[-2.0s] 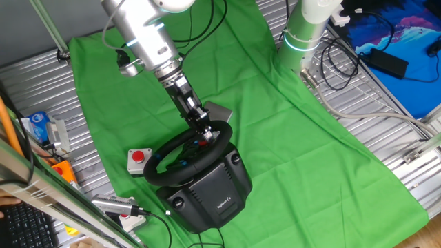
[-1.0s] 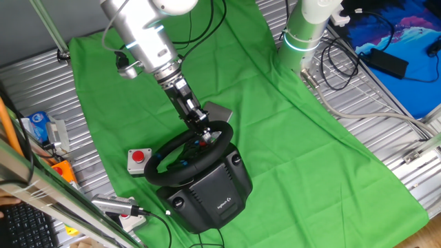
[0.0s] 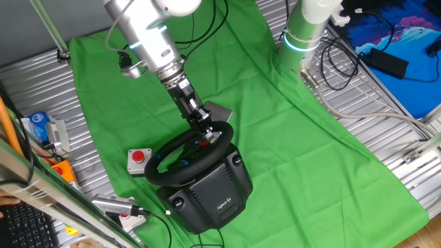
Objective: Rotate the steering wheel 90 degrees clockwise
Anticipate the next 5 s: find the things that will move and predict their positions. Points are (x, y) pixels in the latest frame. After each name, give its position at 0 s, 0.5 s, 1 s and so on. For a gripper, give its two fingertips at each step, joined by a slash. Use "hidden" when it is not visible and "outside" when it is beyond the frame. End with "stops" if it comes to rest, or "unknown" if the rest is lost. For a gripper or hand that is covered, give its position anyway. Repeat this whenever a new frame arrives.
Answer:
gripper: (212, 141)/(212, 141) (212, 141)/(212, 141) (212, 144)/(212, 144) (209, 147)/(209, 147) (205, 150)/(205, 150) (202, 153)/(202, 153) (199, 154)/(199, 154) (198, 155)/(198, 155) (199, 151)/(199, 151) (204, 145)/(204, 145) (212, 143)/(212, 143)

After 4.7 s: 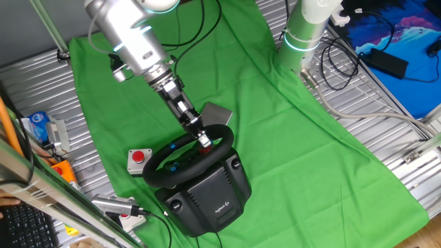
gripper: (208, 144)/(208, 144) (213, 145)/(213, 145) (211, 154)/(211, 154) (206, 157)/(206, 157) (204, 159)/(204, 159) (202, 160)/(202, 160) (200, 162)/(200, 162) (204, 158)/(204, 158) (204, 152)/(204, 152) (200, 144)/(200, 144) (200, 142)/(200, 142)

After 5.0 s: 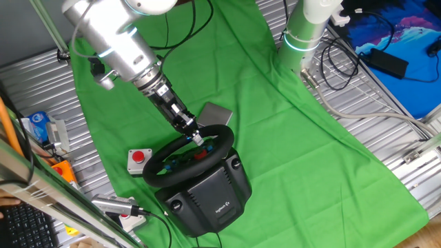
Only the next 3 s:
gripper: (200, 142)/(200, 142) (196, 139)/(196, 139) (193, 135)/(193, 135) stops

